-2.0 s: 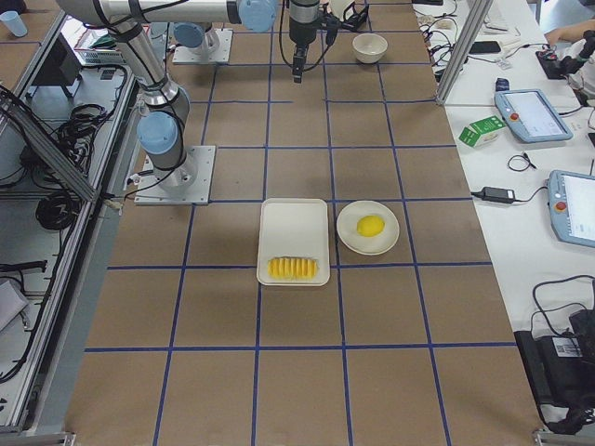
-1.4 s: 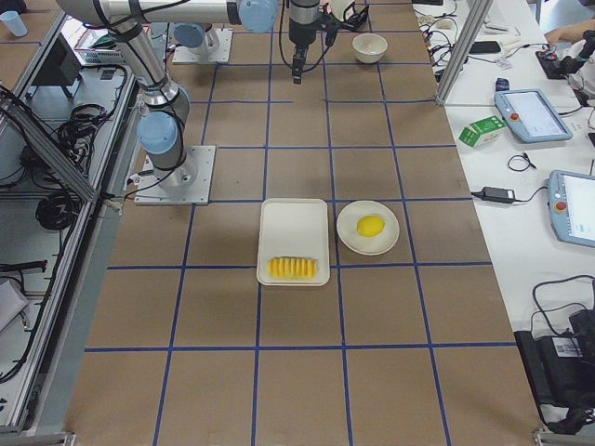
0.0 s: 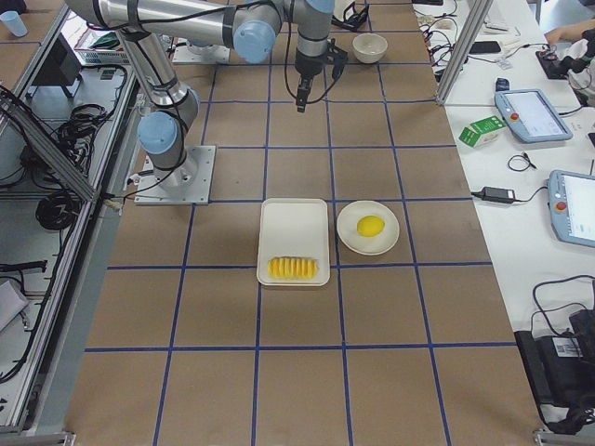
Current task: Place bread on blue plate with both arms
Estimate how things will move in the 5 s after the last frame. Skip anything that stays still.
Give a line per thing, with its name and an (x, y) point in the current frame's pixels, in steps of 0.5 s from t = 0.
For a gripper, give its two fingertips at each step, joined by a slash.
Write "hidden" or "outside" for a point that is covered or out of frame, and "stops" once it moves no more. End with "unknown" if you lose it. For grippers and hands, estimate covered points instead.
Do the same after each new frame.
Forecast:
ridged yellow bread: (293, 269) (293, 269) (293, 269) (293, 269) (293, 268) (292, 267) (292, 261) (294, 246) (295, 228) (301, 189) (308, 150)
robot's right gripper: (307, 93)/(301, 113) (300, 141)/(295, 164) (301, 193)/(296, 219) (305, 234)/(301, 260) (304, 248)/(299, 274) (299, 253)/(295, 279) (295, 259)/(292, 275) (292, 260)/(291, 266) (300, 227)/(299, 232) (313, 175)/(313, 179) (319, 128)/(318, 131)

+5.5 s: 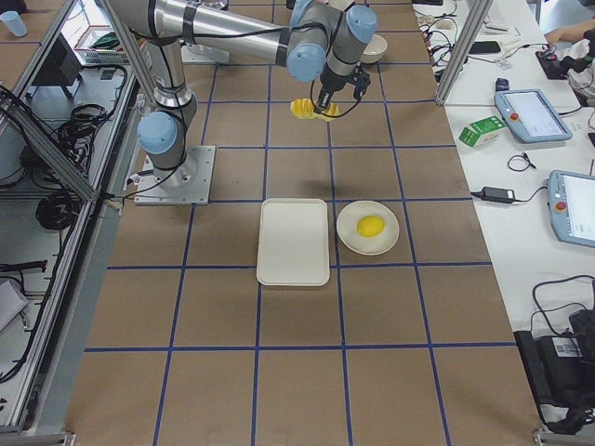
ridged yellow bread: (314, 110) (313, 102) (313, 101) (313, 102) (314, 101) (321, 99) (327, 94) (333, 90) (333, 89) (330, 91) (328, 93)
blue plate: hidden hidden hidden hidden (342, 89) (334, 98) stops
robot's left gripper: outside outside (335, 20)/(335, 20) (330, 59)/(330, 59) (319, 80)/(319, 80) (314, 85)/(314, 85) (316, 74)/(327, 76) (328, 35)/(345, 40) outside/(339, 7) outside outside
robot's right gripper: (318, 109)/(317, 112) (316, 101)/(316, 103) (316, 101)/(316, 104) (316, 102)/(315, 105) (315, 100)/(314, 102) (323, 99)/(323, 101) (332, 96)/(332, 99) (337, 92)/(337, 94) (336, 90)/(336, 92) (333, 93)/(333, 95) (331, 89)/(331, 98)

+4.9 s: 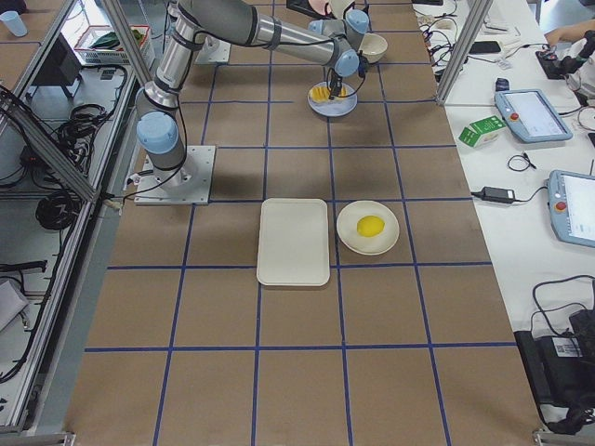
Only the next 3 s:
robot's right gripper: (331, 90)/(331, 98) (336, 85)/(336, 100) (348, 80)/(347, 96) (349, 74)/(347, 92) (325, 60)/(322, 80) (315, 58)/(313, 77) (314, 57)/(312, 77)

